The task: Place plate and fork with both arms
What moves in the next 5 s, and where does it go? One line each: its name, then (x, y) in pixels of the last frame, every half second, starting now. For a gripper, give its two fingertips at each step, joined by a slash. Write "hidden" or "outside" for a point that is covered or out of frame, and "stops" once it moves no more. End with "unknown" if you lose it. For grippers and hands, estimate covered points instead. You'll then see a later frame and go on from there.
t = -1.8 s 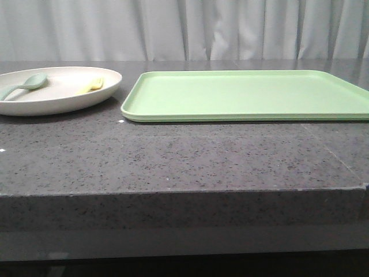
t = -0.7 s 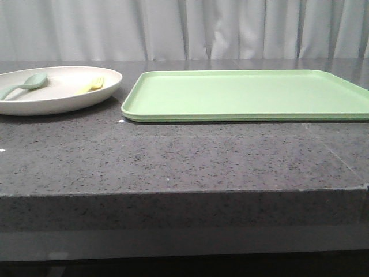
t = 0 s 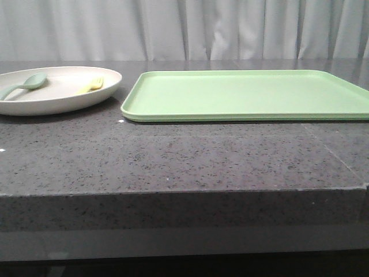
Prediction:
pale pink plate: (50, 91) (50, 91) (50, 91) (50, 91) (50, 91) (50, 91) (50, 91) (45, 92) (44, 93) (60, 69) (78, 43)
yellow plastic fork: (88, 88) (88, 88) (88, 88) (88, 88) (88, 88) (88, 88) (88, 88) (85, 90) (85, 91) (104, 68) (124, 43)
pale green spoon: (21, 87) (21, 87) (21, 87) (21, 87) (21, 87) (21, 87) (21, 87) (20, 87) (19, 87) (36, 62) (54, 35)

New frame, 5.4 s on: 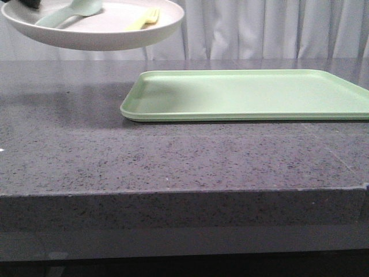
pale pink plate: (93, 21) (174, 32) (225, 63) (247, 77) (255, 83) (255, 86) stops
yellow plastic fork: (141, 21) (214, 31) (258, 63) (276, 78) (282, 83) (281, 86) stops
pale green spoon: (69, 12) (141, 30) (187, 61) (207, 76) (214, 80) (215, 82) stops
robot's left gripper: (24, 1)/outside (107, 31)/(108, 30) (156, 63)/(157, 62) (173, 79)/(174, 78) (182, 81)/(183, 80) (177, 82)/(189, 74) (144, 13)/(166, 0) outside outside outside outside/(15, 19)

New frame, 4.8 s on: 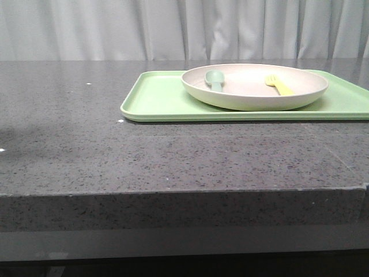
yellow plastic fork: (281, 87) (281, 87) (281, 87) (281, 87) (281, 87) (281, 87) (281, 87) (281, 87) (281, 87) (275, 87) (313, 63)
robot's right gripper: outside outside outside outside (291, 18)/(325, 21) (284, 49)/(315, 51) (272, 69)/(301, 71) (272, 77)/(300, 78) (271, 84)/(288, 85) (272, 83)/(282, 84) (280, 36)/(289, 37)

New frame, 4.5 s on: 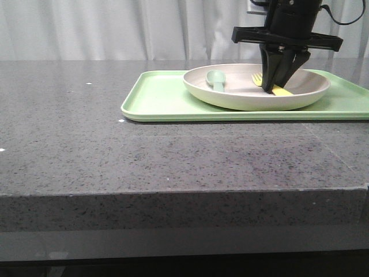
yellow plastic fork: (274, 88) (313, 63) (351, 39) (353, 81) (347, 97) stops
robot's right gripper: (272, 83)/(282, 84) (279, 37)/(289, 37) (361, 16)/outside (347, 77)/(358, 78) (337, 83)/(357, 84) (342, 64)/(368, 65) outside outside outside outside outside

